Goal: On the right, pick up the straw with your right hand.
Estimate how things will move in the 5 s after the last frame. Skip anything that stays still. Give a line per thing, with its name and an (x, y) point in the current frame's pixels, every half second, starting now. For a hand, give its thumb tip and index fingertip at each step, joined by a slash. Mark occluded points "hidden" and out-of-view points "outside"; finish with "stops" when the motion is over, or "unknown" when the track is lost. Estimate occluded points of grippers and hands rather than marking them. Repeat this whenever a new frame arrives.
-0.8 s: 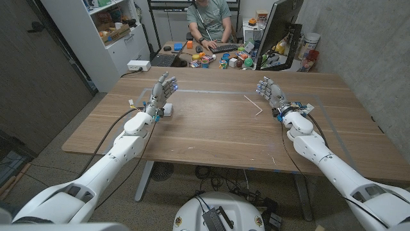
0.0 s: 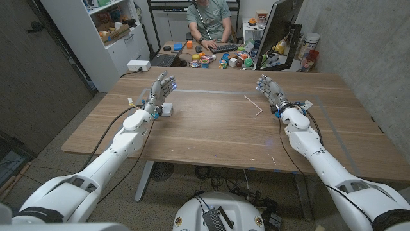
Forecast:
left robot hand: (166, 71)/(174, 76) (166, 70)/(174, 75) (165, 70)/(174, 75) (163, 69)/(173, 75) (161, 69)/(171, 74) (162, 66)/(172, 71) (164, 62)/(174, 68) (167, 61)/(176, 67) (169, 60)/(178, 66) stops
right robot hand: (263, 75)/(258, 79) (250, 77)/(252, 79) (238, 81)/(246, 80) (230, 84)/(241, 83) (234, 89)/(246, 86) (237, 93)/(249, 89) (238, 98)/(251, 93) (239, 102)/(252, 96) (241, 105)/(255, 98) (245, 105)/(258, 99) (249, 106)/(259, 101)
human hand: (217, 46)/(215, 49) (205, 15)/(205, 16) (199, 1)/(201, 0) stops

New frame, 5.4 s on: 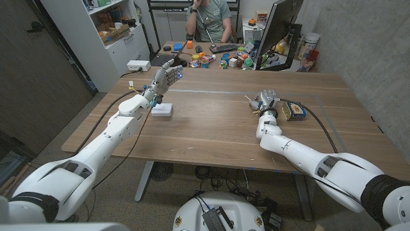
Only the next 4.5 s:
pale pink bent straw: (255, 105) (256, 105) (257, 104) (258, 104) (258, 103) (258, 103) (259, 101) (260, 94) (260, 84) (261, 73)
left robot hand: (172, 60)/(181, 66) (172, 59)/(181, 66) (170, 59)/(179, 65) (169, 59)/(178, 66) (168, 60)/(177, 66) (168, 60)/(177, 67) (168, 61)/(177, 67) (165, 60)/(175, 66) (164, 61)/(174, 67) (163, 62)/(172, 69)
right robot hand: (252, 107)/(260, 103) (254, 106)/(260, 104) (256, 106)/(260, 104) (257, 105)/(261, 103) (258, 105)/(261, 103) (258, 105)/(261, 103) (258, 102)/(261, 101) (258, 95)/(262, 93) (258, 84)/(262, 82) (259, 73)/(263, 71)
human hand: (199, 1)/(201, 0) (199, 1)/(201, 0) (199, 1)/(201, 0) (199, 1)/(201, 0) (199, 1)/(201, 0) (199, 1)/(201, 0) (199, 1)/(201, 0) (202, 5)/(203, 4) (210, 18)/(211, 20) (215, 44)/(213, 47)

